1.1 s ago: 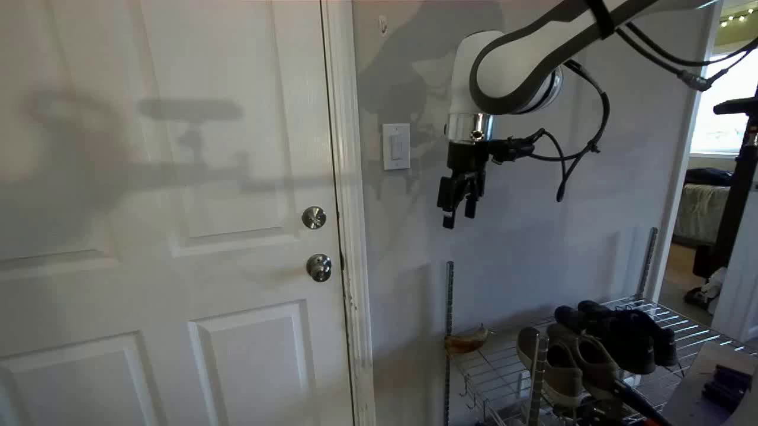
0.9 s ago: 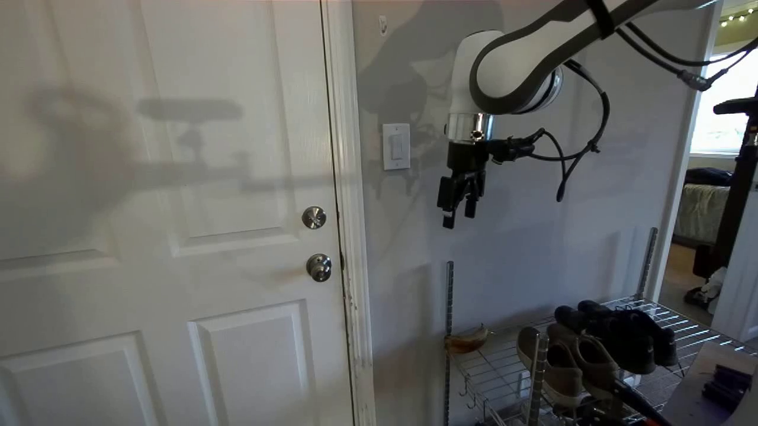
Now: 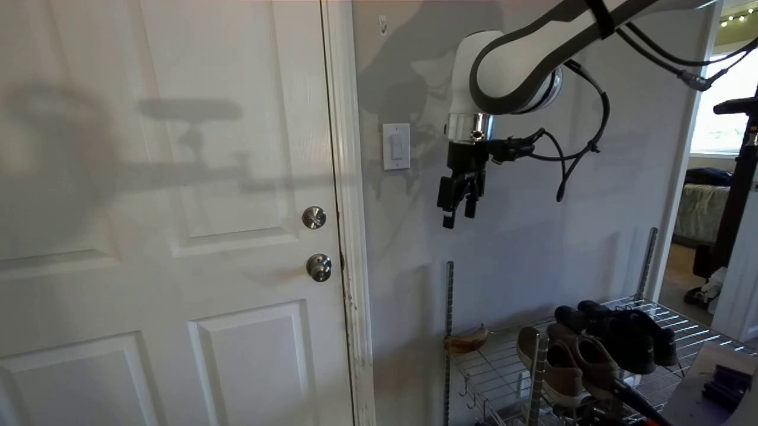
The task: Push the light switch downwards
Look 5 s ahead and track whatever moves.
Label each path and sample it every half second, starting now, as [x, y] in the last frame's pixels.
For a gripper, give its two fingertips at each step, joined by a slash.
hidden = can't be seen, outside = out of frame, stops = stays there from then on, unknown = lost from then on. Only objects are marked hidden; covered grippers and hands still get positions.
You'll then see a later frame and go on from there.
gripper: [470, 217]/[449, 227] [461, 216]/[442, 226] [437, 197]/[422, 213] [420, 177]/[408, 197] [412, 164]/[402, 185] [408, 154]/[398, 176] [397, 146]/[387, 168] [394, 138]/[382, 161] [412, 140]/[398, 161] [417, 144]/[401, 163] [407, 147]/[390, 166]

